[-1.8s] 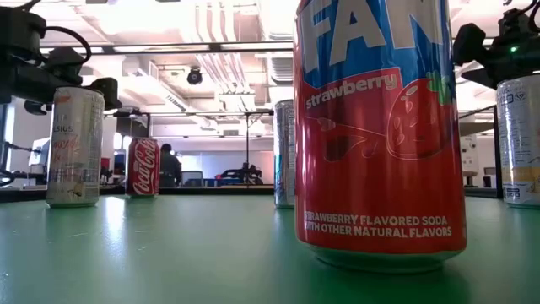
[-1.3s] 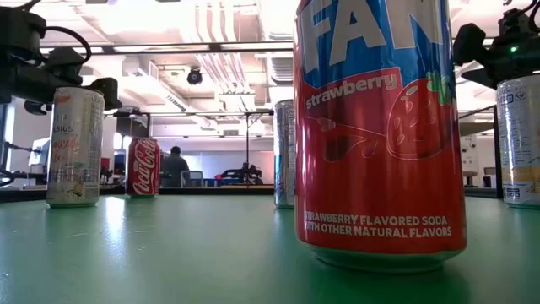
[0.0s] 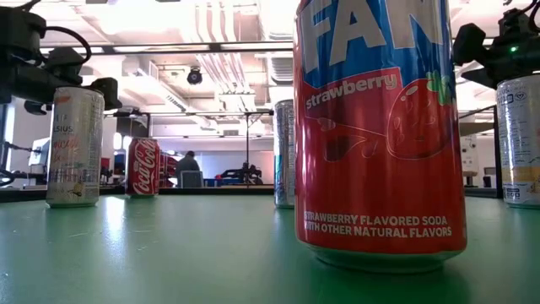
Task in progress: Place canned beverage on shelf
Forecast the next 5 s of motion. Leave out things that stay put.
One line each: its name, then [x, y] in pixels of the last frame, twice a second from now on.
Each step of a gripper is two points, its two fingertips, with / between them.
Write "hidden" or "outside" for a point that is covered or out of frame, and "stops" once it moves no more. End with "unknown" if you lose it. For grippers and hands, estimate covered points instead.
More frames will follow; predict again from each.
robot's right gripper: [437, 67]/[461, 79] [437, 67]/[461, 79] [437, 67]/[461, 79] [437, 67]/[461, 79] [437, 67]/[461, 79] [437, 67]/[461, 79] [425, 59]/[439, 79] [424, 58]/[442, 80] [458, 56]/[486, 77] [454, 70]/[485, 89] [427, 76]/[446, 98]

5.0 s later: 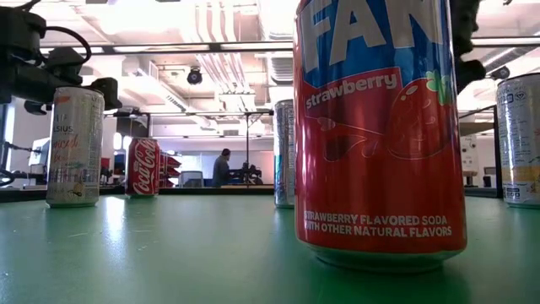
robot's right gripper: [427, 76]/[446, 98] [467, 54]/[496, 73] [499, 42]/[533, 64] [512, 56]/outside [514, 72]/outside [515, 92]/outside [523, 92]/outside [522, 93]/outside [526, 88]/outside [528, 88]/outside [489, 91]/[520, 100]

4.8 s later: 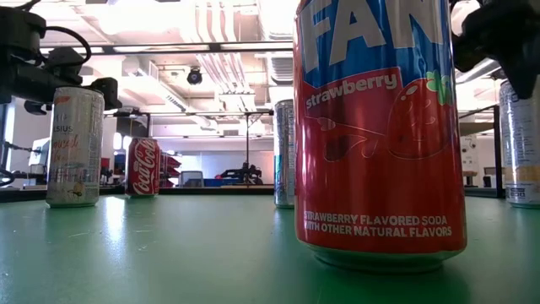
robot's right gripper: [526, 93]/outside [452, 82]/[489, 90] [426, 96]/[465, 98] [369, 109]/[402, 114] [357, 124]/[389, 128] [363, 118]/[397, 122] [365, 118]/[402, 122] [366, 118]/[413, 120] [365, 105]/[414, 107] [366, 129]/[415, 129] [368, 144]/[419, 144]

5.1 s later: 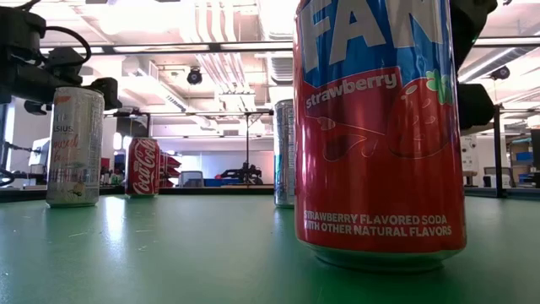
robot's right gripper: [370, 145]/[421, 145] [364, 147]/[414, 146] [368, 149]/[407, 150] [371, 127]/[403, 126] [373, 73]/[402, 76] [384, 52]/[410, 55] [403, 80]/[430, 77] [409, 88]/[434, 84] [420, 93]/[445, 90] [417, 101]/[441, 97] [413, 101]/[437, 97]

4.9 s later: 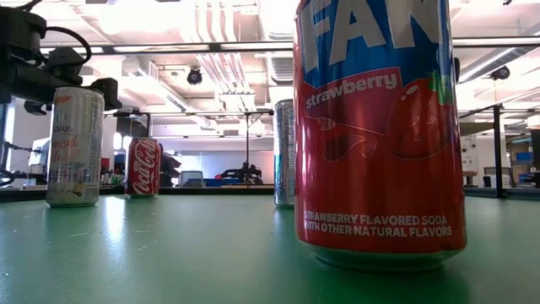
robot's right gripper: [414, 101]/[437, 97] [411, 101]/[438, 95] [409, 91]/[444, 83] [419, 75]/[466, 75] [493, 85]/outside outside outside outside outside outside outside

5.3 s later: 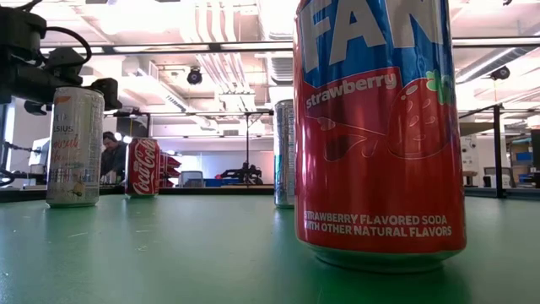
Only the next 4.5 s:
robot's right gripper: outside [395, 97]/[433, 96] [360, 118]/[391, 118] [358, 128]/[389, 128] [353, 135]/[385, 136] [345, 127]/[398, 127] [438, 65]/[529, 55] outside outside outside

